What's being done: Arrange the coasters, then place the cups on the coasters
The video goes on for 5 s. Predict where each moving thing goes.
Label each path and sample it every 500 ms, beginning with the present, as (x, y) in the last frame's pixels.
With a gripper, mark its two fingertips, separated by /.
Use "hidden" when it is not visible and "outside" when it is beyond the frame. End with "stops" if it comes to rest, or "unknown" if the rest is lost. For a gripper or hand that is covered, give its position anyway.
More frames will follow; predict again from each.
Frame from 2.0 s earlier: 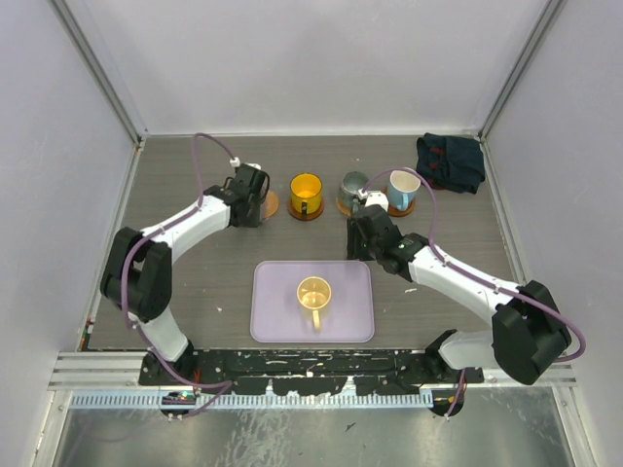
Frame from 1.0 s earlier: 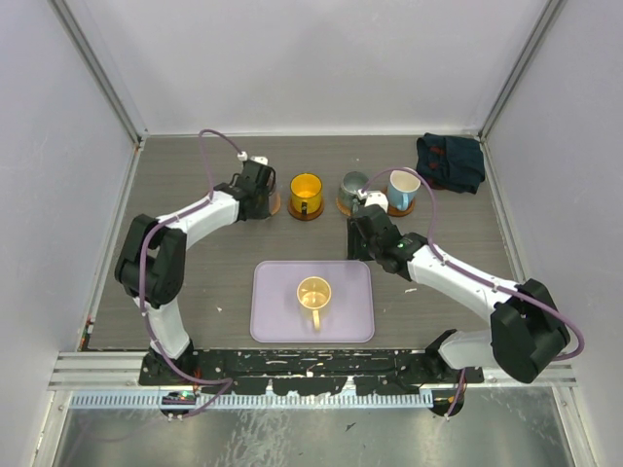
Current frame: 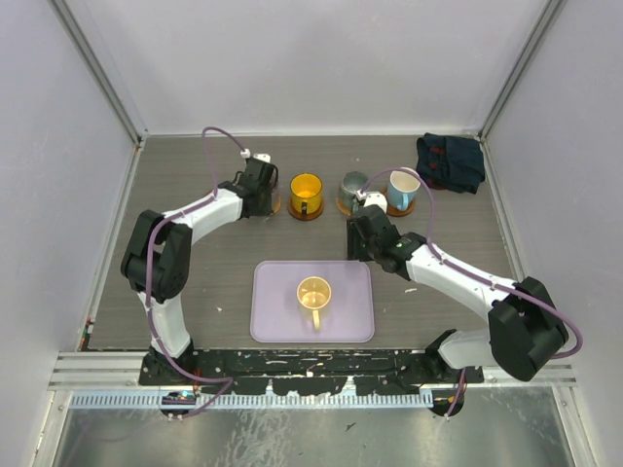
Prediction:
robot's left gripper: (261, 209)/(265, 209) (261, 209)/(264, 209) (257, 213)/(261, 213) (257, 213)/(261, 213) (255, 211)/(259, 211) (255, 213)/(259, 212) (256, 215)/(260, 215) (257, 217)/(261, 217) (257, 216)/(261, 216) (256, 211)/(264, 211) (247, 209)/(270, 208)

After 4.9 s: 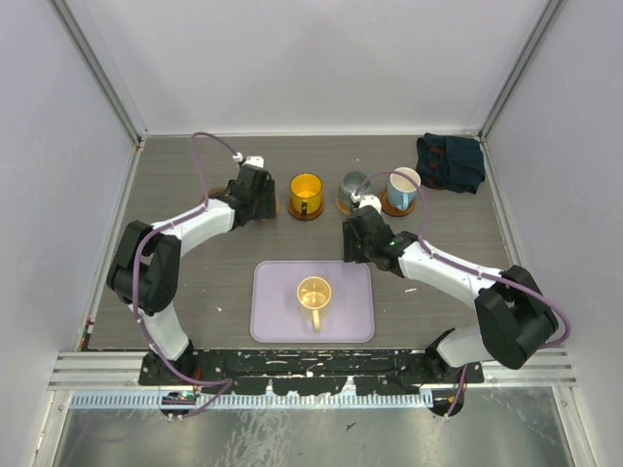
robot's left gripper: (248, 210)/(270, 209) (236, 193)/(261, 191) (254, 257)/(279, 265) (259, 285)/(284, 297) (249, 297)/(276, 307) (242, 298)/(270, 307) (250, 301)/(277, 314) (276, 303)/(302, 323) (281, 301)/(304, 316) (283, 303)/(300, 313) (292, 307)/(296, 310)
robot's right gripper: (345, 252)/(360, 251) (347, 253)/(361, 251) (356, 274)/(367, 272) (339, 305)/(344, 303) (329, 326)/(332, 324) (308, 320)/(311, 318) (300, 310)/(303, 308) (343, 283)/(348, 282) (353, 280)/(359, 279) stops

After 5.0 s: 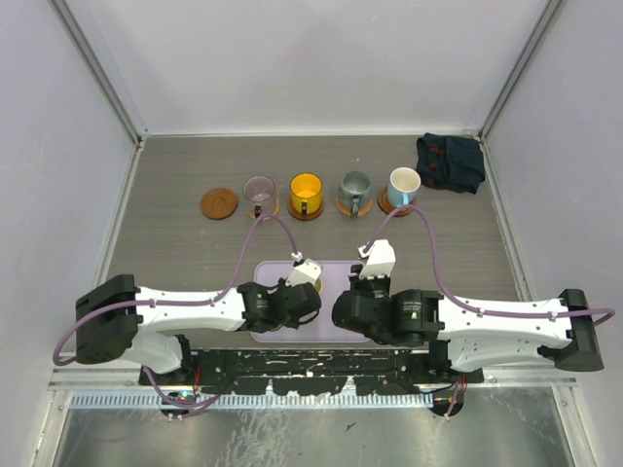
cream mug: (306, 292) (289, 272) (240, 232) (216, 202) (216, 187) (213, 185) (215, 188) (214, 192) stops
robot's left gripper: (292, 307)/(296, 309) (276, 288)/(280, 290) (233, 246)/(238, 246) (215, 223)/(219, 223) (211, 201)/(215, 201) (212, 200)/(216, 199) (212, 203)/(217, 202) (212, 208)/(217, 207) (208, 206)/(216, 205) (205, 204)/(213, 203) (199, 201)/(214, 200)
robot's right gripper: (353, 279)/(360, 278) (354, 278)/(363, 277) (373, 263)/(382, 263) (381, 245)/(389, 246) (378, 237)/(386, 237) (377, 237)/(384, 238) (376, 238)/(383, 239) (375, 238)/(382, 239) (374, 239)/(381, 240) stops

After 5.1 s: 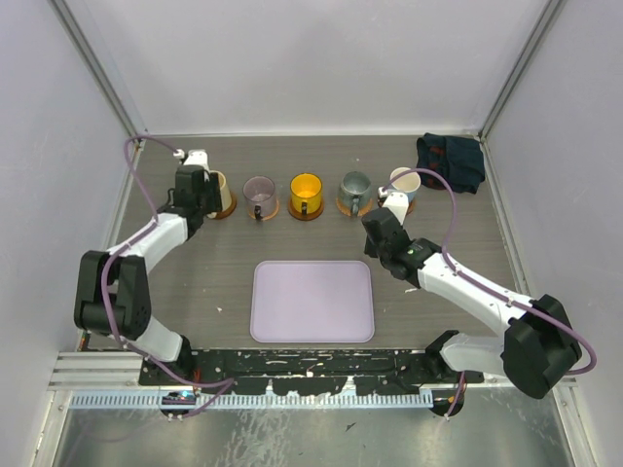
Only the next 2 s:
robot's left gripper: (196, 200)/(215, 199) (169, 187)/(205, 179) (154, 206)/(192, 195) (143, 221)/(181, 208) (138, 228)/(176, 213)
robot's right gripper: (371, 240)/(377, 240) (381, 221)/(397, 224) (443, 196)/(475, 218) (465, 204)/(497, 229) (469, 205)/(501, 232)

